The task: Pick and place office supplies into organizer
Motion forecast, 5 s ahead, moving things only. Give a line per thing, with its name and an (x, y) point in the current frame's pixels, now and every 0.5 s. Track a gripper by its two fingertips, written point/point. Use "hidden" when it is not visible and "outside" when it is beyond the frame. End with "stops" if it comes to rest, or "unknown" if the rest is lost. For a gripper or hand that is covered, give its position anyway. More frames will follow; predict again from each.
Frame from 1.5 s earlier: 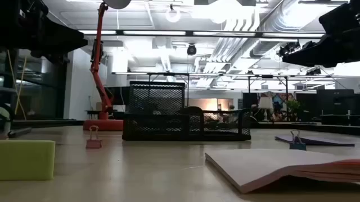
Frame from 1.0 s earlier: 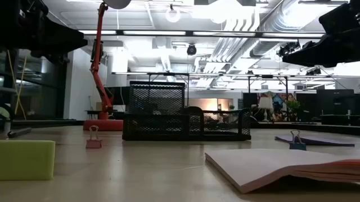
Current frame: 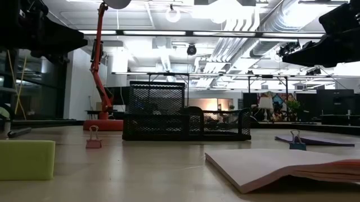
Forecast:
robot's right gripper: (286, 60)/(281, 61) (286, 60)/(280, 61) (286, 60)/(281, 61) outside/(287, 6) (283, 14)/(277, 29) (253, 0)/(252, 17) outside (322, 1)/(323, 8) (321, 52)/(324, 53) outside outside

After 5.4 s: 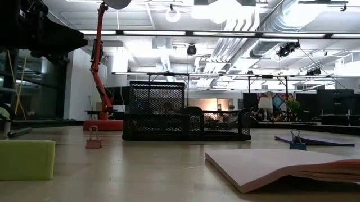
black pen: hidden hidden hidden (356, 145) (345, 121) (308, 68) (253, 52) (236, 45) (314, 148) (322, 150) (324, 151)
robot's right gripper: outside outside outside outside (323, 108)/(324, 108) (260, 52)/(261, 52) (214, 30)/(215, 30) (192, 8)/(193, 8) (198, 6)/(199, 7) outside outside/(309, 107)

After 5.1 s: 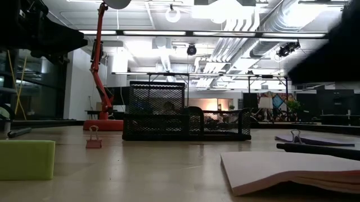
black pen: (324, 151) (324, 151) (324, 151) (324, 151) (324, 150) (325, 150) (325, 150) (325, 150) (308, 135) (276, 108) (229, 45)
robot's left gripper: (88, 35)/(85, 29) (88, 35)/(85, 29) (88, 35)/(85, 29) (88, 35)/(85, 29) (88, 35)/(85, 29) (88, 35)/(85, 29) (88, 35)/(85, 29) (88, 35)/(85, 29) (88, 35)/(85, 29) (88, 35)/(84, 28) (82, 27)/(76, 17)
robot's right gripper: outside/(289, 60) (310, 84)/(293, 99) (292, 141)/(289, 144) (326, 123)/(323, 120) (324, 153)/(322, 144) (311, 145)/(310, 138) (314, 156)/(314, 152) (317, 152)/(316, 152) (280, 130)/(280, 130) (228, 106)/(229, 106) (178, 31)/(179, 32)

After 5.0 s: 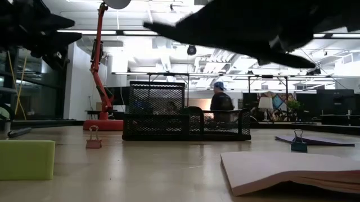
black pen: (229, 45) (207, 47) (204, 13) (188, 7) (200, 3) (208, 3) (183, 4) (170, 5) (164, 6) (154, 6) (153, 6)
robot's left gripper: (82, 27)/(76, 17) (87, 23)/(81, 13) (91, 10)/outside outside outside outside outside outside outside outside outside
robot's right gripper: (178, 31)/(179, 32) (163, 33)/(164, 35) outside outside outside outside outside outside outside outside outside

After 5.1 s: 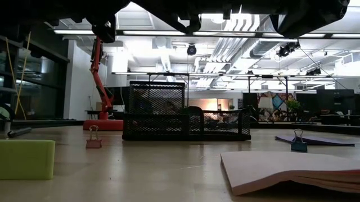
black pen: (154, 6) (154, 16) (153, 50) (153, 48) (152, 48) (156, 61) (154, 85) (153, 101) (154, 104) stops
robot's left gripper: outside outside (142, 25)/(142, 22) (141, 17)/(141, 14) (145, 7)/(145, 5) (155, 33)/(155, 31) (159, 59)/(160, 58) (165, 51)/(167, 47) outside outside outside

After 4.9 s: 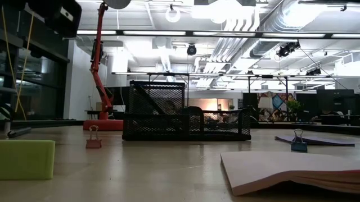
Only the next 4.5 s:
blue binder clip: (299, 143) (299, 143) (299, 143) (299, 143) (295, 147) (291, 150) (286, 149) stops
robot's right gripper: outside (279, 54)/(280, 65) (302, 82)/(302, 90) (283, 103)/(286, 106) (286, 128)/(289, 130) (293, 127)/(291, 128) (285, 152)/(283, 148) (286, 84)/(282, 88) (270, 106)/(265, 108) (280, 134)/(273, 133)

